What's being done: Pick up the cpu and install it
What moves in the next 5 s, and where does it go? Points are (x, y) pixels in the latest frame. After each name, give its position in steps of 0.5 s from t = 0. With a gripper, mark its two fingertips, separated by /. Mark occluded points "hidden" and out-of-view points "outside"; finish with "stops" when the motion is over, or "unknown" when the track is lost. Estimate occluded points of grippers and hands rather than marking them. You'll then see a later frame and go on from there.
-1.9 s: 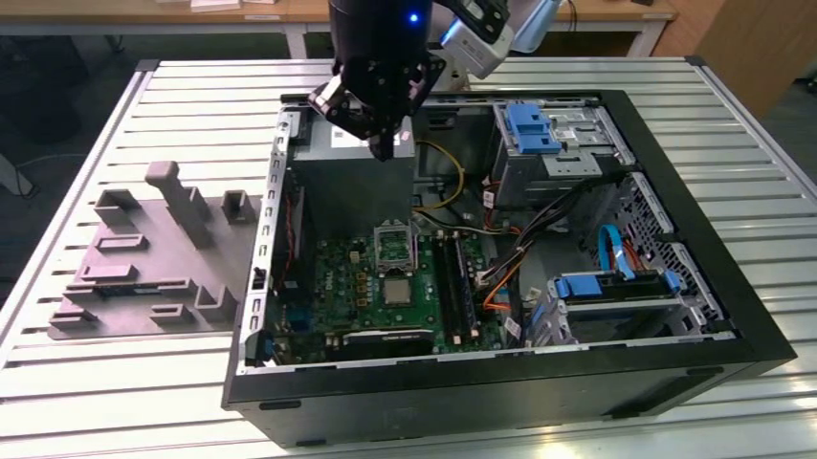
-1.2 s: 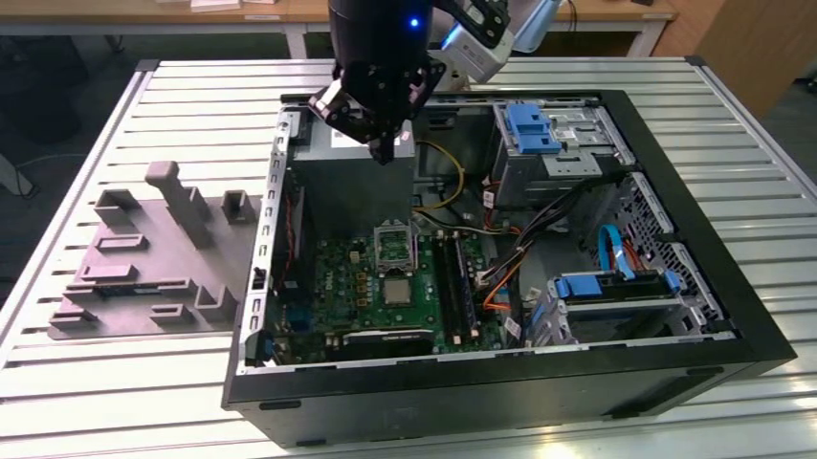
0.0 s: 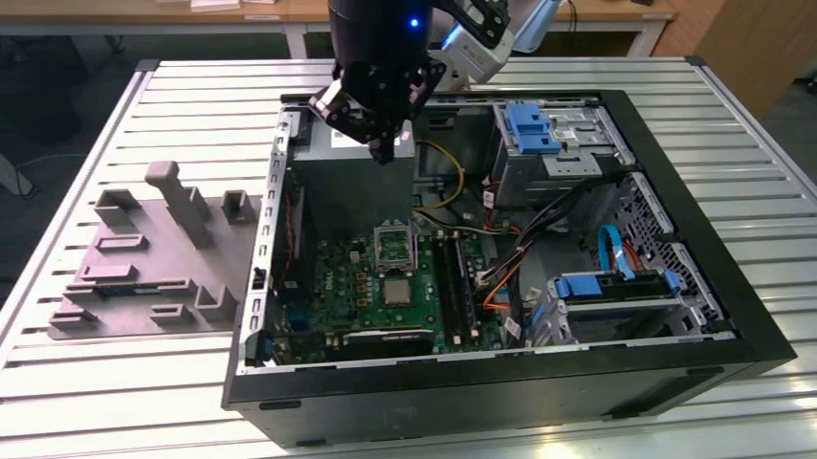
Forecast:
gripper: (385, 164)/(385, 164) (392, 164)/(391, 164) (400, 161)/(400, 161) (402, 170)/(401, 170) (404, 174)/(404, 175) (405, 176)/(405, 176) (409, 180)/(408, 180) (417, 184)/(417, 185) (423, 191)/(422, 191) (426, 197)/(425, 198) (430, 197)/(430, 198)

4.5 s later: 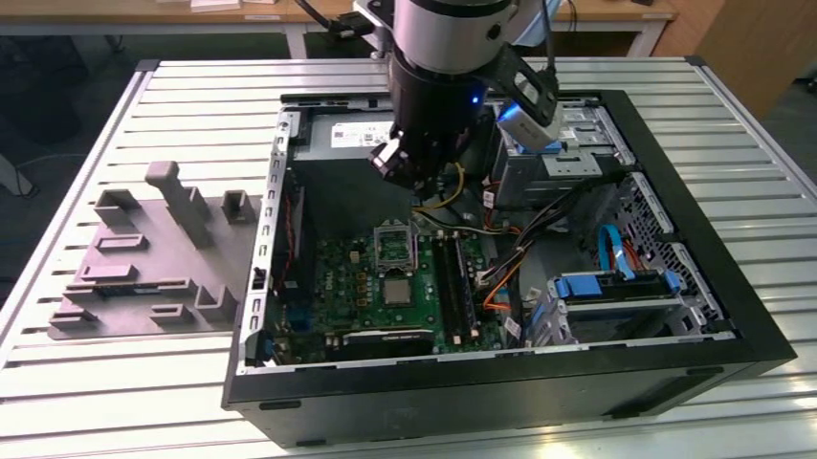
gripper: (426, 197)/(425, 198) (430, 197)/(430, 198) (432, 201)/(432, 201) (432, 201)/(432, 201) (432, 201)/(432, 201) (433, 202)/(432, 202) (439, 204)/(439, 205) (440, 207)/(440, 207) (438, 211)/(438, 212) (437, 216)/(437, 216) (437, 218)/(436, 218)

